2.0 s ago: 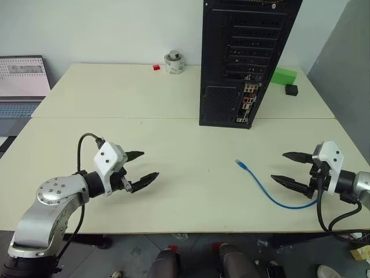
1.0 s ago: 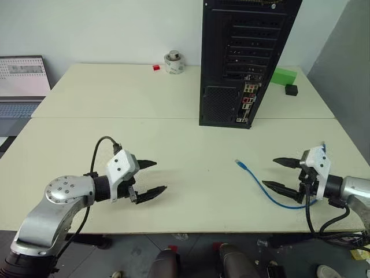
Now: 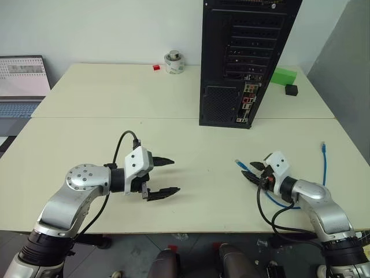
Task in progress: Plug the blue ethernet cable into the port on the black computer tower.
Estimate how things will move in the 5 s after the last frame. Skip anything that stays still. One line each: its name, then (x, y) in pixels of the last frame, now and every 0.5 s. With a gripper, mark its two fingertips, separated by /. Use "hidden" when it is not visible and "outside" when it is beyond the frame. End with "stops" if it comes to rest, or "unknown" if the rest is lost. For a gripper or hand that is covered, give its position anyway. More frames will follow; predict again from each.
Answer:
blue ethernet cable: (290, 185) (281, 182) (273, 180) (270, 182) (270, 180) (268, 177) (266, 172) (264, 168) (262, 168) stops
left gripper: (175, 162)/(180, 189) (186, 162)/(190, 188) (199, 162)/(201, 188) (204, 168)/(204, 183) (206, 173)/(206, 179) (206, 167)/(205, 172) (204, 158)/(203, 163) (203, 149)/(202, 155) stops
right gripper: (250, 163)/(241, 171) (233, 169)/(229, 175) (218, 174)/(217, 178) (214, 177)/(213, 181) (213, 174)/(212, 179) (212, 167)/(210, 175) (212, 157)/(207, 169) (210, 149)/(203, 162) (208, 150)/(205, 157) stops

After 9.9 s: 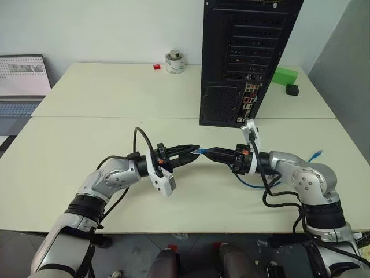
blue ethernet cable: (258, 170) (273, 159) (276, 156) (278, 153) (279, 151) (278, 150) (277, 150) (276, 149) (275, 148) (270, 146) (266, 145)
left gripper: (200, 146)/(199, 155) (176, 126)/(185, 144) (184, 122)/(193, 137) (191, 118)/(202, 130) (197, 115)/(207, 127) (197, 116)/(207, 128) (197, 116)/(207, 129) (197, 116)/(207, 129) (197, 116)/(208, 129) (194, 115)/(204, 128) (190, 113)/(200, 126)
right gripper: (205, 149)/(203, 153) (234, 123)/(232, 126) (240, 116)/(238, 118) (246, 109)/(244, 111) (250, 104)/(248, 106) (249, 103)/(247, 106) (249, 103)/(247, 105) (247, 101)/(245, 103) (246, 100)/(245, 103) (242, 99)/(240, 101) (238, 98)/(236, 100)

